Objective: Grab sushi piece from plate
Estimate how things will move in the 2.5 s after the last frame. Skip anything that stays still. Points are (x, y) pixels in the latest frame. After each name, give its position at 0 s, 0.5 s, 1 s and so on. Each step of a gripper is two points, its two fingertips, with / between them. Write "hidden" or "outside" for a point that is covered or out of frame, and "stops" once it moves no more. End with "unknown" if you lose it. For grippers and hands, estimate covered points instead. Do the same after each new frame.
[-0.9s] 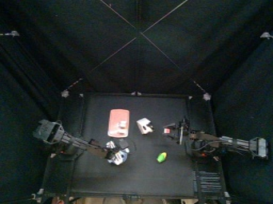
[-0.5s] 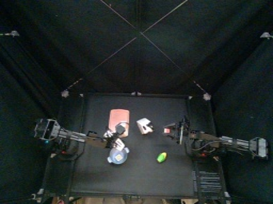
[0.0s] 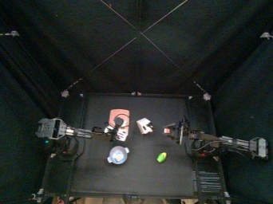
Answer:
robot's left gripper: (119, 130)/(126, 134) (120, 122)/(128, 125) (122, 120)/(131, 122) (122, 120)/(131, 122) (122, 120)/(129, 122) (121, 118)/(129, 119)

